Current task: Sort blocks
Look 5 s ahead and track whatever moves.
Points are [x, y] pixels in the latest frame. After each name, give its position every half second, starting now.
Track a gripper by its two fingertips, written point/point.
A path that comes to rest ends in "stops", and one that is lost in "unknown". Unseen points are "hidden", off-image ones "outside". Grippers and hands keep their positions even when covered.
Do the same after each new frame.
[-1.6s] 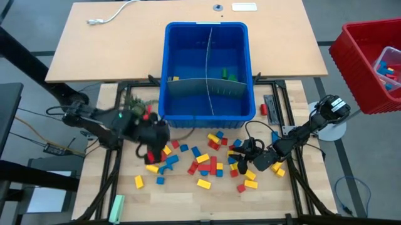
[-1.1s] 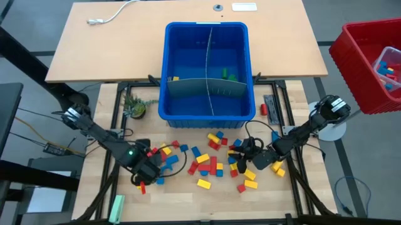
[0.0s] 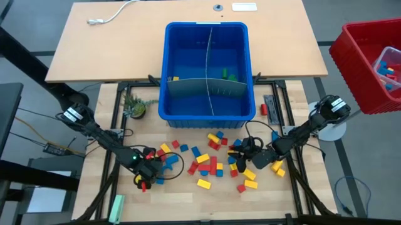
yellow rectangular block: hidden hidden [185, 97] [180, 69] [186, 73] hidden hidden hidden hidden hidden hidden
robot's left gripper: [154, 168]/[154, 174] [162, 163]/[162, 170] [183, 107]/[185, 114] [177, 64]/[180, 69] [176, 54]/[182, 60] [170, 66]/[176, 75] [162, 104]/[166, 113] [152, 143]/[157, 151] [143, 165]/[151, 170] [135, 178]/[145, 181] [134, 181]/[145, 183]

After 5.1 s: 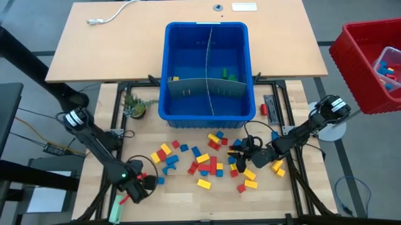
yellow rectangular block: hidden hidden [147, 179] [159, 142] [167, 109] [175, 77] [180, 58] hidden hidden hidden hidden
robot's left gripper: [134, 182]/[145, 184] [139, 184]/[147, 186] [144, 184]/[149, 187] [158, 142]/[163, 145] [176, 92]/[181, 96] [178, 66]/[183, 69] [175, 58]/[181, 62] [175, 64]/[183, 70] [162, 101]/[169, 109] [155, 135]/[158, 145] [160, 152]/[158, 162]

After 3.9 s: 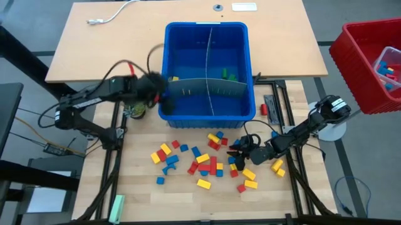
robot's left gripper: [166, 93]/[173, 100] [157, 128]/[161, 138] [159, 150]/[158, 160] [159, 156]/[154, 164] [160, 157]/[155, 165] [158, 160]/[152, 169] [158, 162]/[154, 168] [170, 159]/[168, 165] [190, 112]/[191, 119] [178, 57]/[182, 63] [173, 53]/[179, 58]

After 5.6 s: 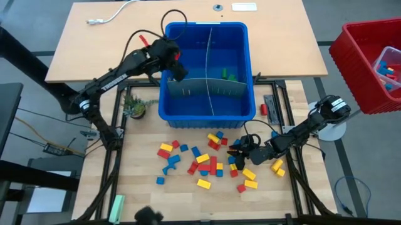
yellow rectangular block: [166, 148] [166, 148] [166, 148] hidden hidden hidden hidden [177, 149] [189, 127] [189, 79] [183, 57]
robot's left gripper: [173, 55]/[180, 63] [162, 81]/[168, 91] [166, 114]/[168, 125] [165, 136]/[165, 146] [171, 143]/[169, 153] [170, 144]/[168, 152] [169, 146]/[167, 153] [171, 149]/[172, 154] [194, 130]/[195, 136] [189, 72]/[193, 78] [182, 53]/[186, 57]

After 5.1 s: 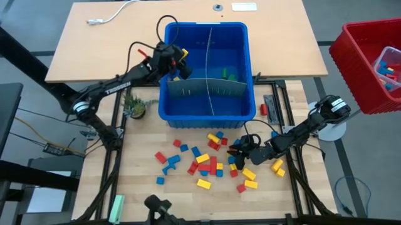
yellow rectangular block: [249, 174] [249, 174] [249, 174] [249, 174] [249, 174] [249, 174] [249, 174] [248, 175] [244, 169] [233, 144] [217, 110]
robot's left gripper: [181, 51]/[186, 57] [179, 54]/[186, 62] [177, 111]/[181, 121] [180, 132]/[183, 141] [184, 134]/[187, 143] [187, 145]/[189, 155] [190, 148]/[192, 157] stops
robot's right gripper: [227, 151]/[230, 147] [226, 153]/[228, 148] [220, 167]/[220, 161] [242, 177]/[242, 171] [248, 174]/[251, 166] [245, 174]/[248, 166] [244, 175]/[247, 167] [245, 179]/[247, 172] [245, 174]/[246, 170] [227, 145]/[227, 140] [206, 94]/[208, 90]

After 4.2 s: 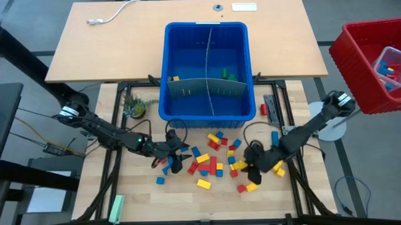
yellow rectangular block: [242, 165] [227, 131] [211, 96] [195, 62] hidden hidden hidden hidden hidden hidden hidden
yellow rectangular block: [236, 165] [236, 165] [236, 165] [236, 165] [236, 165] [236, 165] [236, 165] [236, 165] [236, 165] [236, 163] [228, 146]
robot's right gripper: [241, 170]/[242, 165] [218, 122]/[220, 117] [199, 79]/[201, 75] [191, 60]/[196, 56] [199, 69]/[204, 60] [229, 121]/[229, 111] [241, 159]/[240, 150] [241, 170]/[239, 160] [240, 169]/[238, 159] [242, 166]/[241, 162] [231, 151]/[230, 145]

